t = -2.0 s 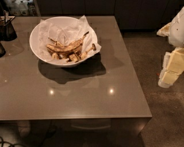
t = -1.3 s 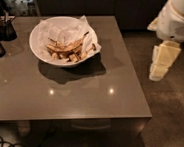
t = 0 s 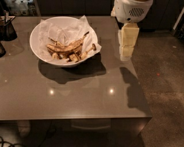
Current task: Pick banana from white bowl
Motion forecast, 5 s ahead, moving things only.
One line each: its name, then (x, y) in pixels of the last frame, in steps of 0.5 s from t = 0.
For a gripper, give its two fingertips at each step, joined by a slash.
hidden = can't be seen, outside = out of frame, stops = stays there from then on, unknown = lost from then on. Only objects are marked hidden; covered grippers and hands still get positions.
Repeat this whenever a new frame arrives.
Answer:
robot gripper: (125, 59)/(123, 52) (109, 51)/(107, 44) (99, 47)/(96, 41) (93, 47)/(90, 41) (86, 47)/(83, 41) (82, 49)/(79, 42) (78, 49)/(76, 42) (76, 50)/(74, 42) (74, 51)/(72, 43) (73, 51)/(72, 43) (72, 51)/(70, 43)

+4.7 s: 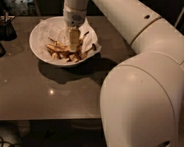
brown-spotted banana: (67, 47) (67, 47) (67, 47) (67, 47) (67, 47) (67, 47) (68, 47) (69, 47) (69, 45) (69, 43) (68, 42)

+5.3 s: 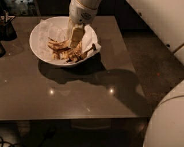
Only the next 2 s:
brown-spotted banana: (67, 42) (64, 41) (62, 41) (57, 44) (56, 46)
robot gripper: (72, 47)/(70, 41) (69, 47)/(68, 40) (67, 46)/(65, 39) (63, 51)/(60, 43) (61, 52)/(60, 44)

